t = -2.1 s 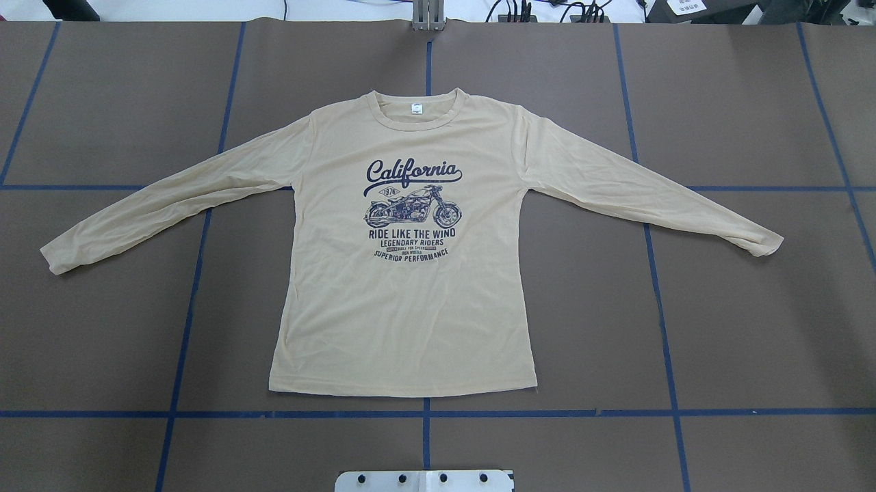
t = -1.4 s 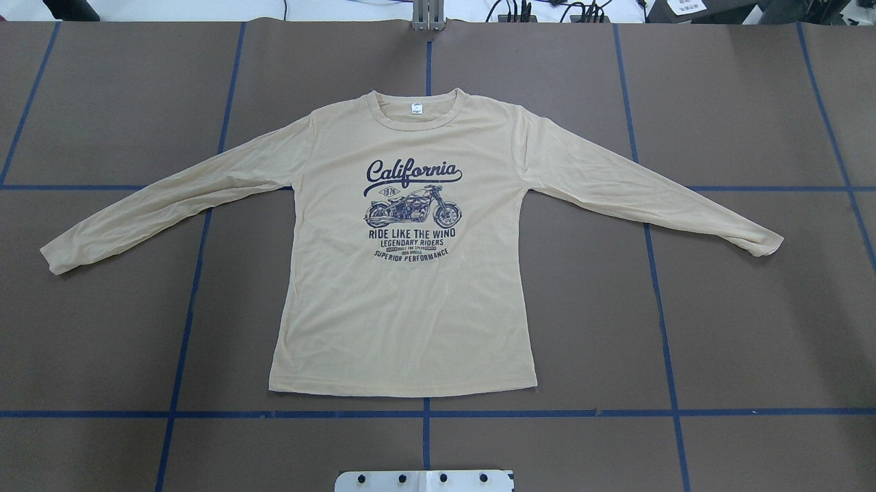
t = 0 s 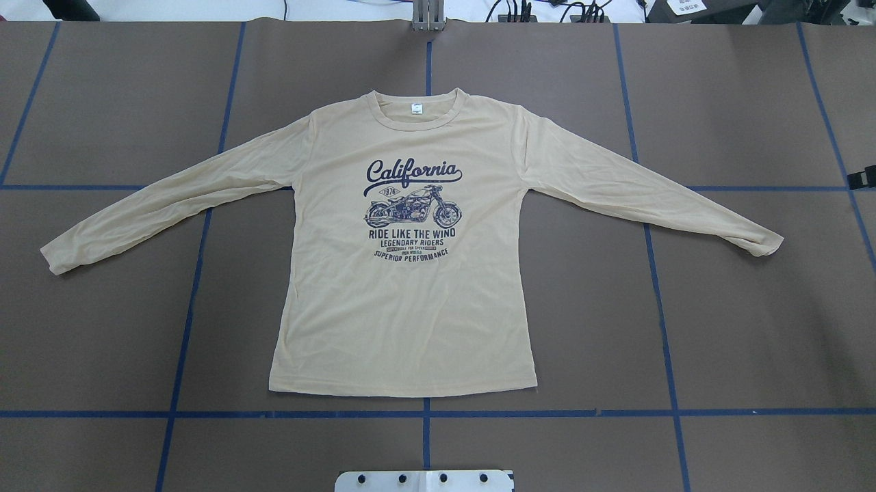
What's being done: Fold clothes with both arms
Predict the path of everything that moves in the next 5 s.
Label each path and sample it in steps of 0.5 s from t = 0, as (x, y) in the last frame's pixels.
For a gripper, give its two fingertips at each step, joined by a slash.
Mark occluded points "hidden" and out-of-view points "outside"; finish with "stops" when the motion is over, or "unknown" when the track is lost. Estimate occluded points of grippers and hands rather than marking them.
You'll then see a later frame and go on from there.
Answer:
cream long-sleeve shirt: (408, 236) (408, 236) (408, 236) (408, 236) (408, 236) (408, 236) (408, 236) (408, 236) (406, 235) (396, 234) (380, 235)
robot's right gripper: (822, 190)/(872, 184) (773, 218)/(815, 215) (768, 230)/(797, 228) (762, 230)/(785, 228) (765, 231)/(781, 230) (766, 233)/(782, 232) (768, 235)/(777, 234) (763, 224)/(764, 224) (721, 156)/(721, 156) (600, 78)/(600, 78) (429, 37)/(430, 37)

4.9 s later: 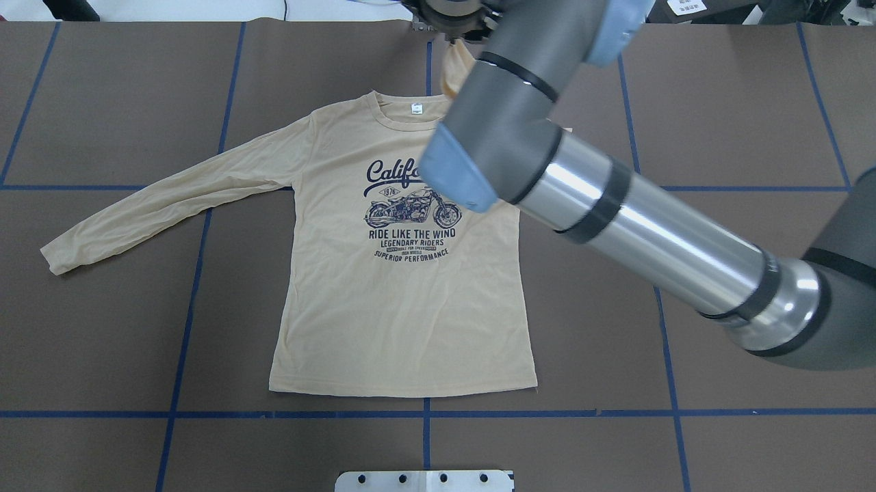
robot's left gripper: outside outside outside outside outside outside outside/(1, 211) (7, 219)/(51, 240) (33, 244)/(71, 265) (52, 251)/(82, 269) (59, 256)/(79, 268)
robot's right gripper: (451, 38)/(451, 38) (325, 52)/(325, 52) (247, 41)/(267, 52) (217, 15)/(279, 44) (321, 43)/(383, 61) (496, 98)/(560, 102) (655, 144)/(716, 134) (761, 178)/(815, 166) (776, 183)/(829, 170) stops

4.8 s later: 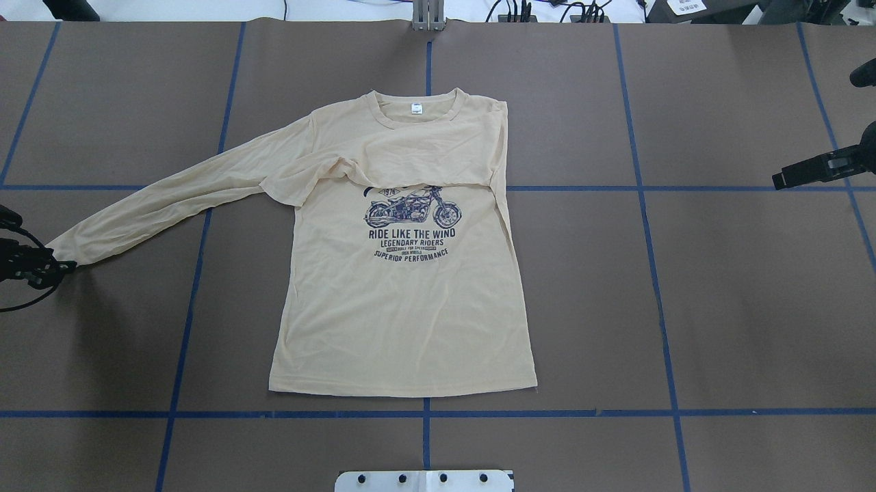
cream long-sleeve shirt: (371, 242) (371, 242) (371, 242) (372, 242) (377, 241) (383, 241) (390, 242) (398, 244) stops
robot's left gripper: (59, 255)/(80, 267) (58, 257)/(78, 269) (58, 260)/(74, 269) (71, 264)/(71, 264) (104, 241)/(105, 241) (209, 161)/(209, 162) (330, 122)/(330, 122) (452, 158)/(452, 158) (493, 179)/(507, 181) (461, 179)/(516, 185) (356, 218)/(410, 229)
robot's right gripper: (776, 182)/(830, 170) (776, 182)/(830, 170) (776, 182)/(830, 170) (775, 181)/(829, 169) (773, 179)/(827, 168) (772, 179)/(826, 167) (771, 178)/(825, 167) (771, 178)/(825, 166) (769, 176)/(823, 165) (713, 154)/(767, 152) (610, 213)/(666, 218)

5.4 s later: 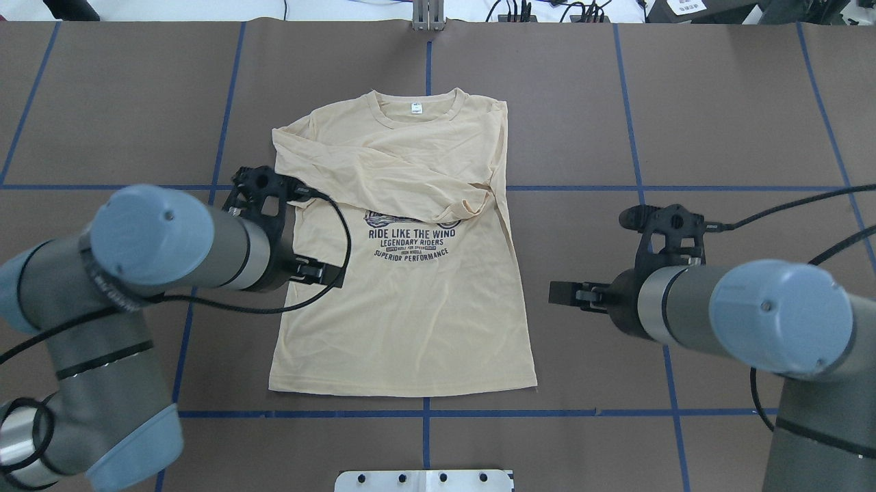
robot's left gripper: (287, 263)/(341, 276) (261, 338)/(313, 342) (265, 361)/(309, 362) (275, 377)/(304, 378) (270, 384)/(297, 386) (270, 385)/(295, 387) (285, 385)/(285, 385) stops
robot's right gripper: (560, 290)/(619, 297) (546, 326)/(605, 336) (545, 329)/(604, 339) (544, 332)/(603, 341) (543, 335)/(602, 344) (543, 335)/(602, 344) (541, 338)/(601, 347) (525, 358)/(578, 368) (508, 366)/(535, 372) (516, 363)/(539, 368) (523, 364)/(546, 369)

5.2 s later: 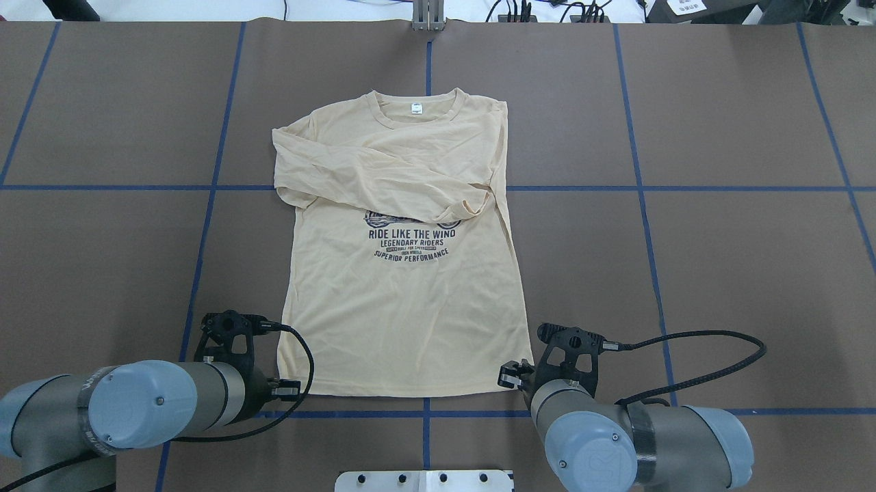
cream long-sleeve shirt: (400, 245) (400, 245) (400, 245) (400, 245) (400, 257) (400, 286) (400, 315) (396, 287) (393, 258) (391, 243) (391, 243)
robot's left gripper: (285, 384)/(286, 384) (285, 384)/(286, 385) (285, 385)/(286, 385) (285, 384)/(286, 384) (285, 383)/(286, 383) (267, 402)/(267, 402) (241, 435)/(241, 435) (271, 333)/(271, 333) (242, 214)/(243, 214) (253, 184)/(253, 184) (265, 185)/(265, 185)
robot's right gripper: (523, 365)/(545, 369) (522, 366)/(540, 370) (521, 369)/(540, 373) (524, 372)/(536, 374) (529, 372)/(529, 372) (544, 361)/(544, 361) (587, 401)/(588, 401) (536, 307)/(537, 307) (512, 186)/(512, 187) (482, 143)/(482, 143) (479, 148)/(481, 149)

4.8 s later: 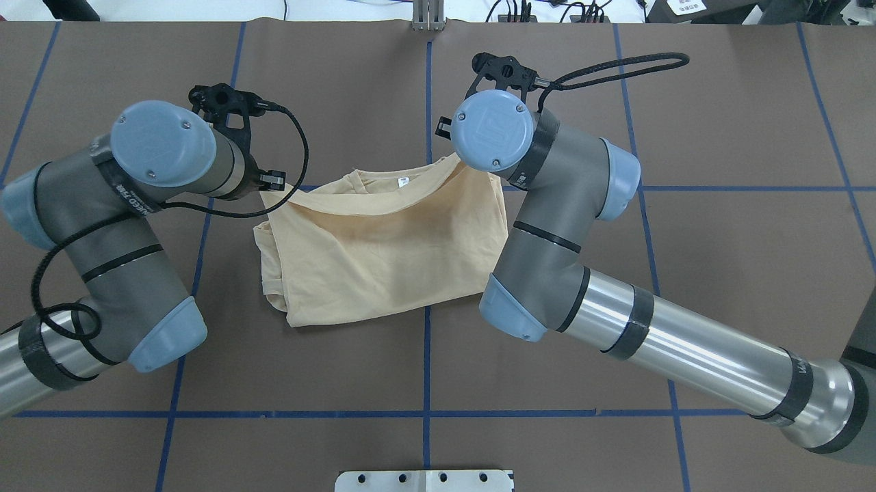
robot's left gripper: (262, 184)/(262, 184) (260, 181)/(274, 184) (210, 167)/(262, 189) (41, 121)/(97, 161) outside outside outside outside outside stops
robot's right gripper: (476, 145)/(477, 145) (475, 143)/(496, 150) (514, 127)/(565, 136) (696, 133)/(756, 123) outside outside outside stops

